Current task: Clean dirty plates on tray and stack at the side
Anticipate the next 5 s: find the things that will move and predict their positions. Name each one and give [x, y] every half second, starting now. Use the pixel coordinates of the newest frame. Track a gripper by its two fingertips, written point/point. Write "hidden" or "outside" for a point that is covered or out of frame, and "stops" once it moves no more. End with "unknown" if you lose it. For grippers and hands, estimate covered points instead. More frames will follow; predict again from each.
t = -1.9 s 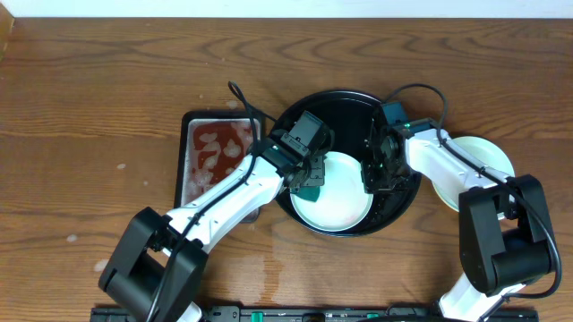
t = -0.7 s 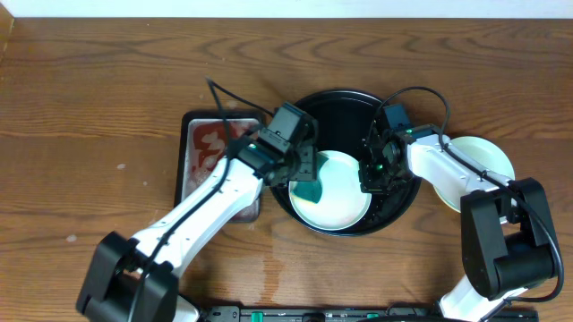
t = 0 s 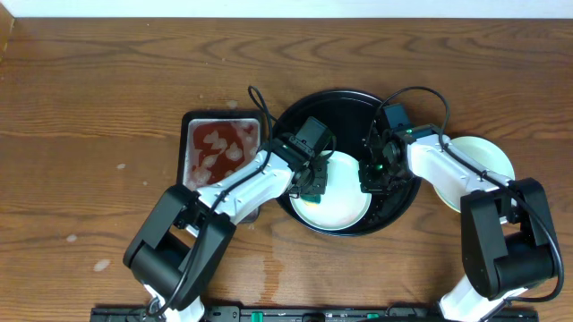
pale green plate: [330, 191] [330, 191] [321, 185] [320, 180] [347, 163] [374, 150] [367, 135] [364, 120] [369, 115] stops
green and yellow sponge: [311, 182] [278, 164] [241, 160] [226, 159] [225, 167] [225, 172] stops
robot's left gripper: [312, 185]/[314, 185] [277, 157]/[279, 157] [225, 150]/[228, 149] [219, 152]/[225, 151] [214, 153]/[229, 150] stops
robot's right gripper: [367, 189]/[367, 189] [367, 189]/[367, 189] [364, 187]/[364, 187] [353, 180]/[353, 180] [388, 159]/[388, 159] [419, 145]/[419, 145] [398, 129]/[398, 129] [395, 115]/[395, 115] [403, 113]/[403, 113] stops

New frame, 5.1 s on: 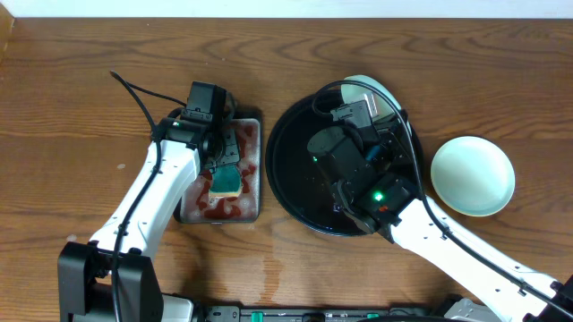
pale green plate: [372, 113] [373, 113] [373, 113] [373, 113] [375, 115] [380, 125] [430, 144] [468, 168] [475, 177] stops
robot's left gripper: [213, 154]/[230, 152] [213, 154]/[230, 152] [213, 154]/[230, 152] [213, 154]/[230, 152] [213, 154]/[230, 152] [213, 155]/[230, 152] [213, 156]/[230, 154] [213, 156]/[230, 154] [213, 156]/[230, 153] [197, 189]/[232, 183] [194, 207]/[229, 198]
robot's right gripper: [404, 112]/[404, 112] [405, 112]/[405, 112] [405, 112]/[405, 112] [405, 112]/[405, 112] [405, 112]/[405, 112] [408, 119]/[408, 119] [473, 155]/[473, 155] [502, 198]/[502, 198] [478, 167]/[494, 186] [397, 188]/[434, 198] [392, 202]/[435, 203]

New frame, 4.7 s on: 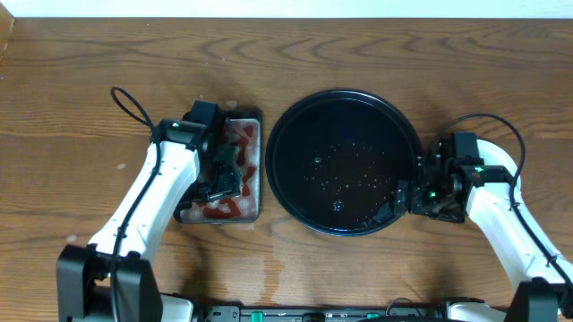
robot's left gripper: [193, 203]/[229, 195] [190, 215]/[225, 207] [172, 212]/[213, 203] [171, 212]/[212, 203] [171, 212]/[212, 203] [171, 212]/[212, 203] [171, 212]/[212, 203] [171, 212]/[212, 203] [171, 212]/[212, 203] [166, 216]/[208, 206] [158, 209]/[196, 197]
robot's right gripper: [393, 204]/[433, 210] [394, 194]/[440, 189] [406, 201]/[457, 196] [407, 204]/[457, 199] [419, 197]/[470, 195] [417, 181]/[465, 177] [408, 187]/[455, 182] stops

